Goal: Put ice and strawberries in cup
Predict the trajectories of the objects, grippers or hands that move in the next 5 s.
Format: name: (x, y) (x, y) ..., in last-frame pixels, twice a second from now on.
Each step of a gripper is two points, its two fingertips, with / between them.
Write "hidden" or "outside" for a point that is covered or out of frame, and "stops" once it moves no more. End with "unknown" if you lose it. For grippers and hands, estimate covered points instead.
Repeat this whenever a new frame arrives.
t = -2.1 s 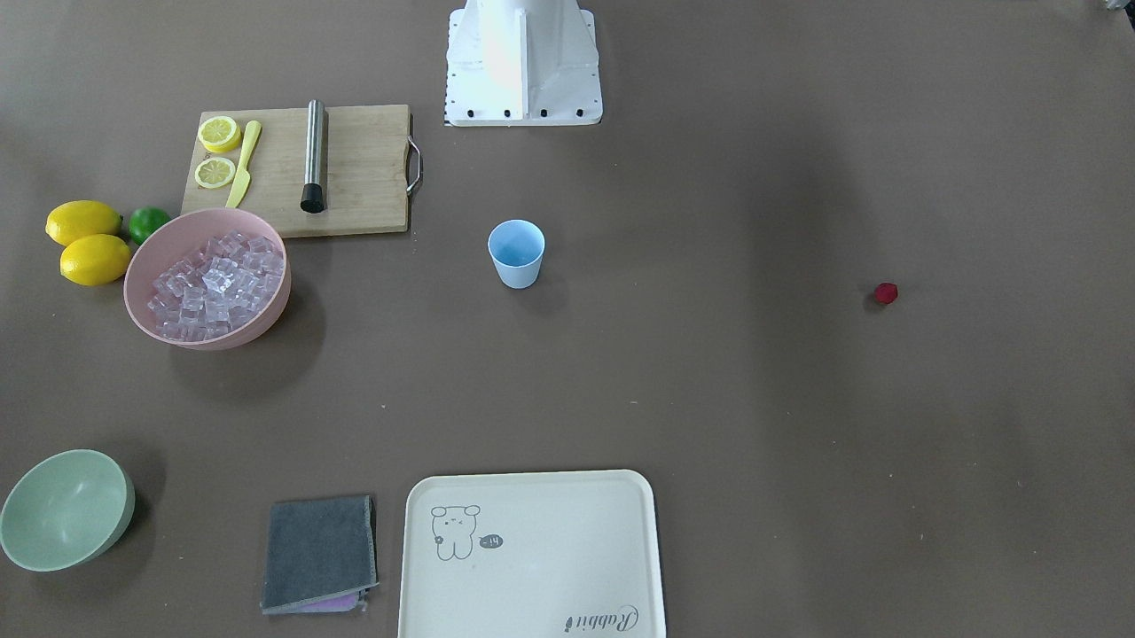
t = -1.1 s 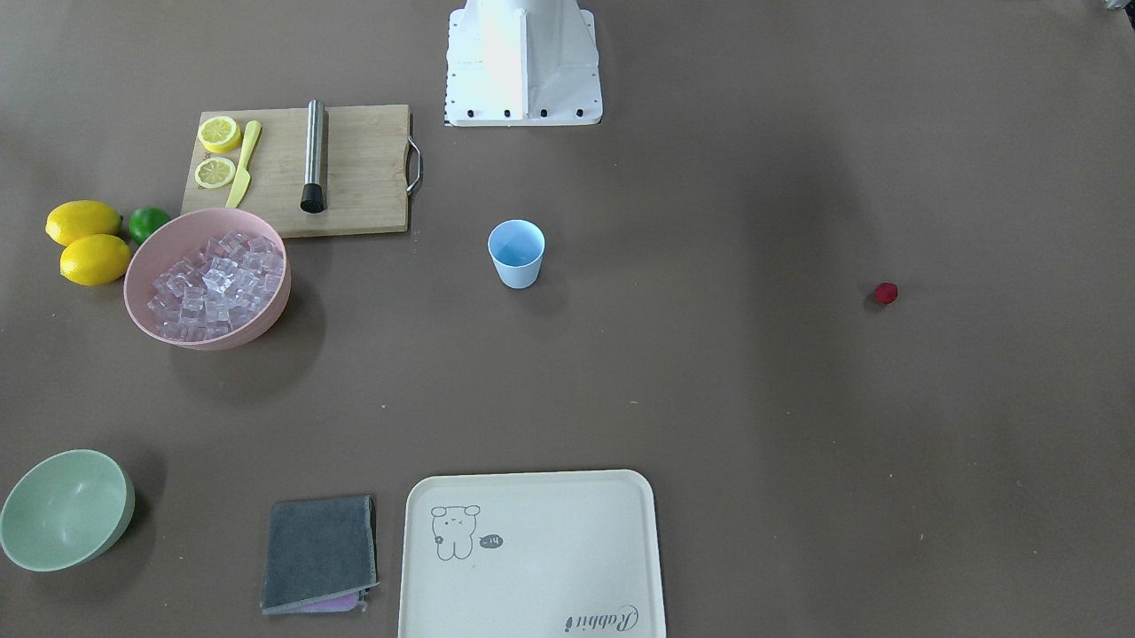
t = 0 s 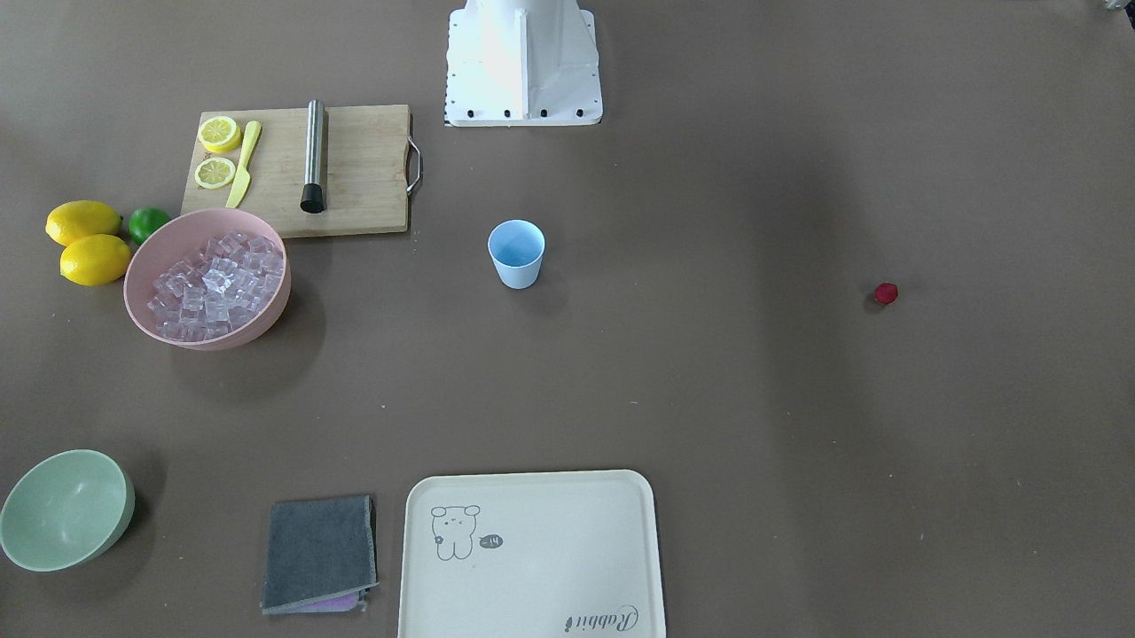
clear ice cube: (218, 280) (218, 280) (218, 280) (218, 280) (218, 280) (226, 279) (267, 274) (371, 254) (474, 234) hidden hidden
robot's left gripper: outside outside/(1130, 260) outside/(1129, 260) outside/(1128, 259) outside/(1128, 260) outside/(1129, 260) outside/(1127, 260) outside/(1116, 262) outside/(1108, 261) stops
robot's right gripper: outside (125, 294)/(57, 287) (209, 292)/(149, 281) (234, 287)/(181, 278) (237, 283)/(202, 277) (234, 279)/(217, 277) (281, 277)/(262, 276) (408, 254)/(390, 255) (512, 228)/(493, 228) (526, 228)/(506, 228) (536, 228)/(482, 229)

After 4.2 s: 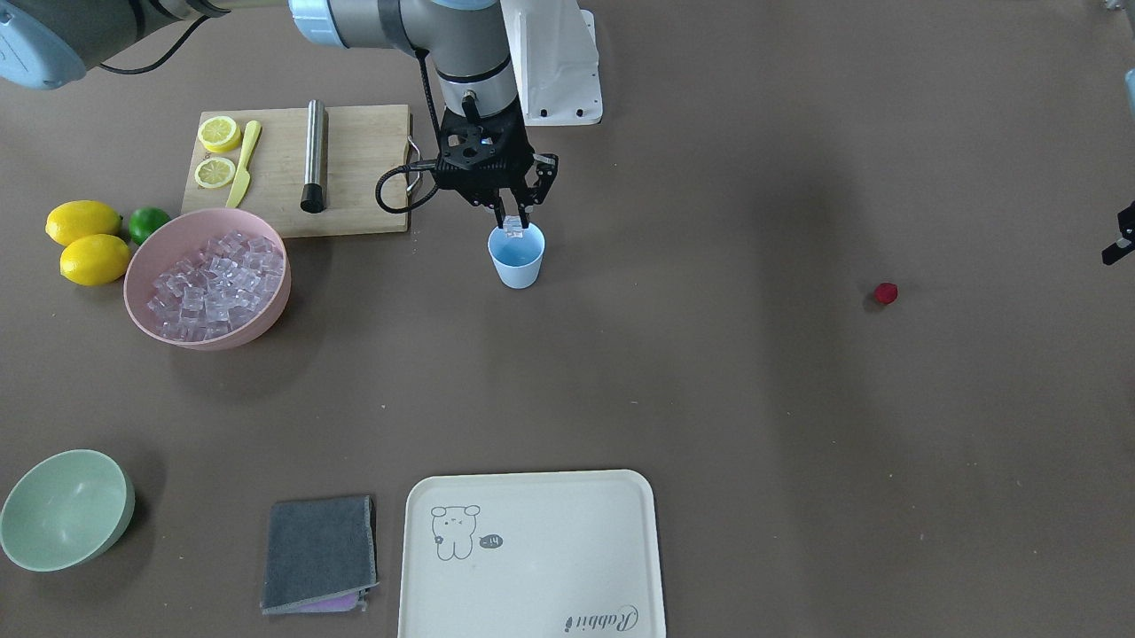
clear ice cube: (243, 284) (243, 284) (243, 284) (243, 284) (243, 284) (243, 284) (243, 284) (244, 283) (245, 282) (248, 278) (287, 274)
robot's right gripper: (523, 227)/(504, 227) (526, 231)/(499, 232) (515, 239)/(451, 238) (379, 286)/(308, 287) (292, 301)/(222, 309) (270, 291)/(205, 299) (265, 288)/(208, 296) (267, 281)/(213, 288) (273, 277)/(226, 283) (266, 279)/(239, 283) (266, 271)/(243, 275)

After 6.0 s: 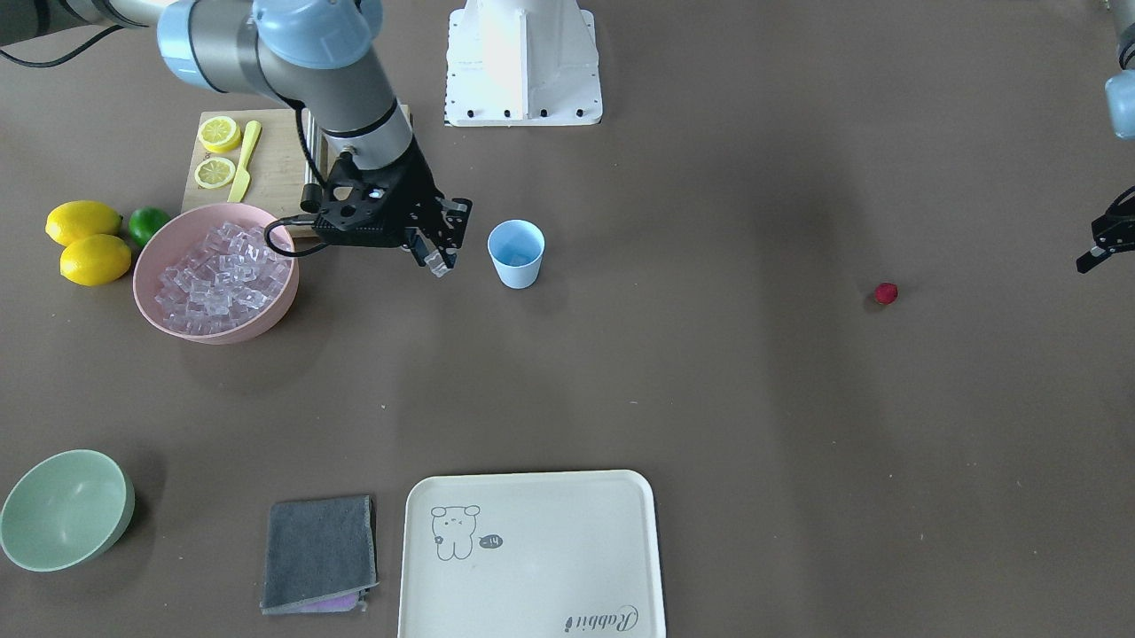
clear ice cube: (218, 303) (218, 303) (218, 303) (218, 303) (218, 303) (218, 303) (218, 303) (216, 302) (215, 302) (244, 296) (292, 287)
robot's right gripper: (450, 264)/(427, 263) (516, 239)/(494, 236) (529, 236)/(480, 229) (458, 238)/(391, 229) (343, 256)/(273, 257) (256, 273)/(188, 279) (229, 284)/(170, 296) (224, 299)/(180, 309) (231, 299)/(193, 306) (236, 296)/(201, 303) (237, 291)/(218, 296)

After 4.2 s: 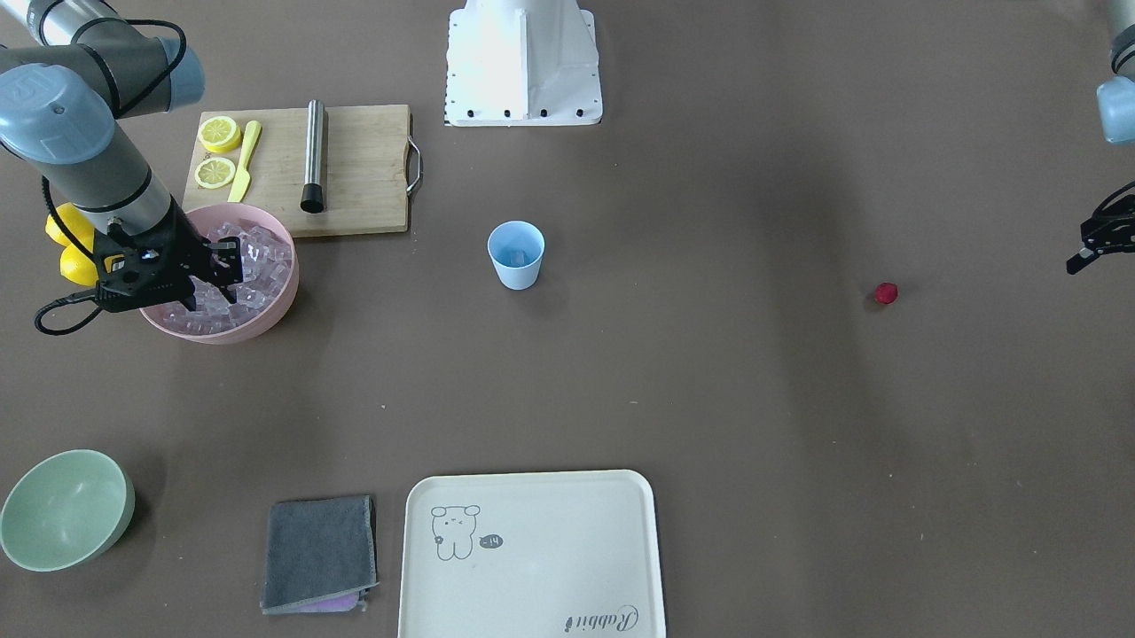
clear ice cube: (215, 301) (262, 293) (310, 284) (358, 275) hidden hidden hidden hidden hidden hidden hidden
robot's left gripper: outside/(1072, 271) outside/(1070, 271) (1133, 304)/(1067, 271) (1120, 304)/(1055, 273) (1105, 305)/(1041, 274) (1104, 303)/(1041, 274) (1104, 303)/(1041, 273) (1091, 297)/(1031, 266) (1055, 307)/(995, 276) (1005, 306)/(944, 283) (989, 310)/(927, 292)
robot's right gripper: (233, 298)/(196, 305) (236, 296)/(204, 302) (245, 285)/(225, 290) (361, 273)/(342, 275) (487, 237)/(468, 237) (536, 226)/(515, 227) (536, 229)/(474, 228) (437, 247)/(369, 247) (235, 281)/(158, 293) outside outside

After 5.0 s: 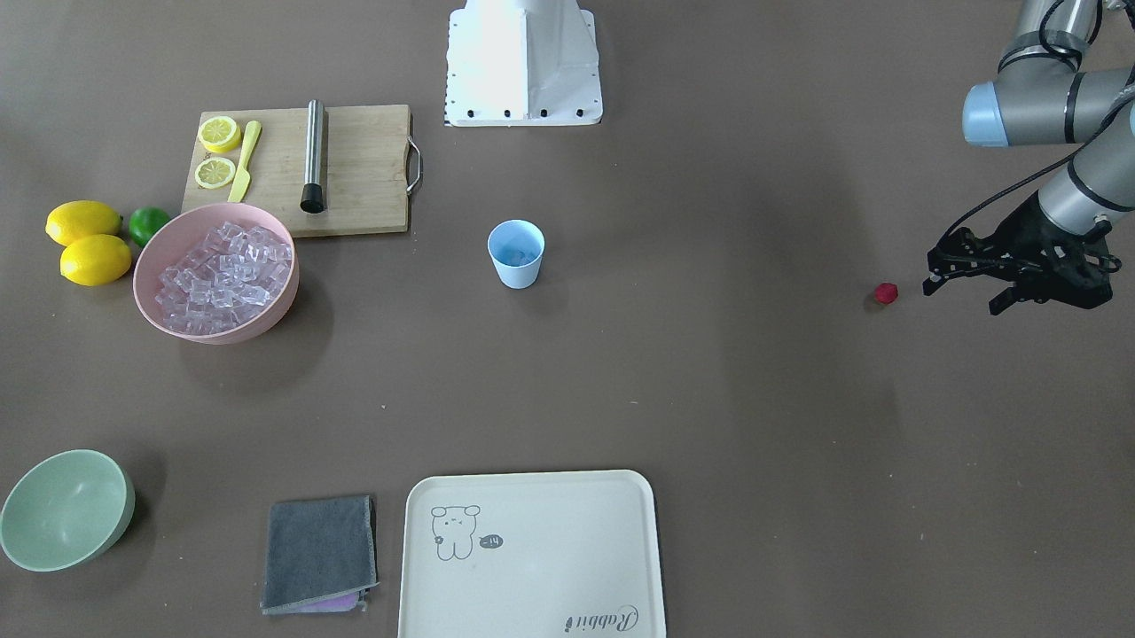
red strawberry: (885, 294) (885, 294) (885, 294) (885, 294) (876, 291) (865, 287) (832, 281) (646, 258) (549, 225) (531, 233) (523, 246)
robot's left gripper: (988, 310)/(926, 291) (957, 307)/(899, 286) (935, 303)/(878, 283) (922, 303)/(870, 285) (912, 302)/(863, 284) (898, 300)/(867, 289) (849, 290)/(830, 282) (653, 264)/(636, 256) (547, 229)/(529, 219) (536, 229)/(517, 219) (549, 230)/(498, 203)

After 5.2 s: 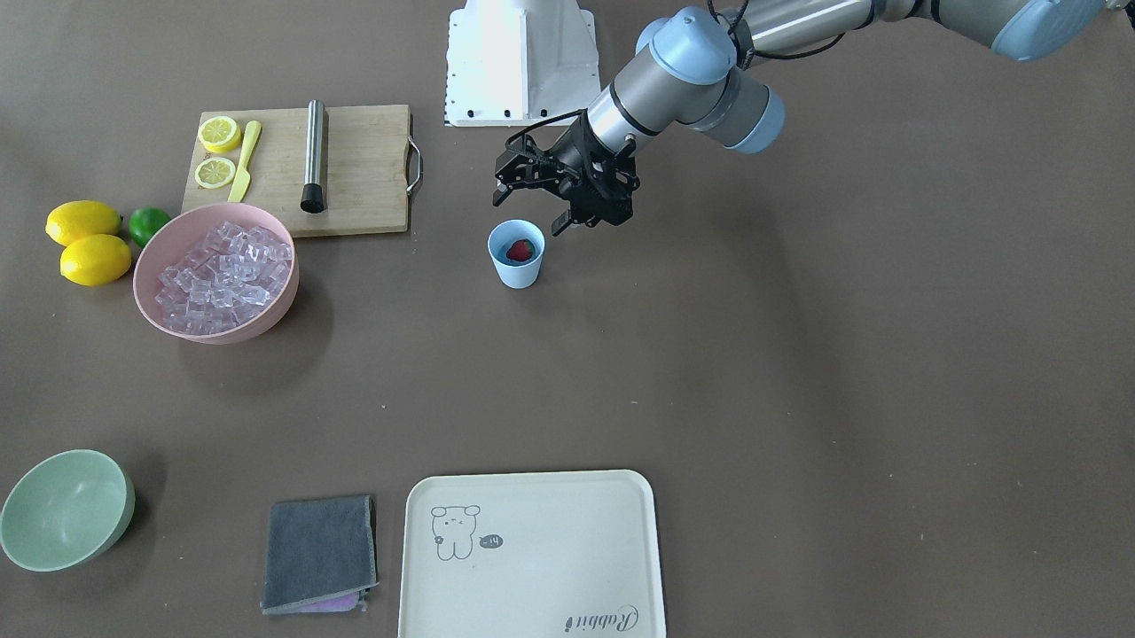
robot's left gripper: (554, 231)/(501, 204) (631, 262)/(579, 240) (858, 302)/(805, 278) (1073, 294)/(1011, 268) outside outside outside outside outside stops

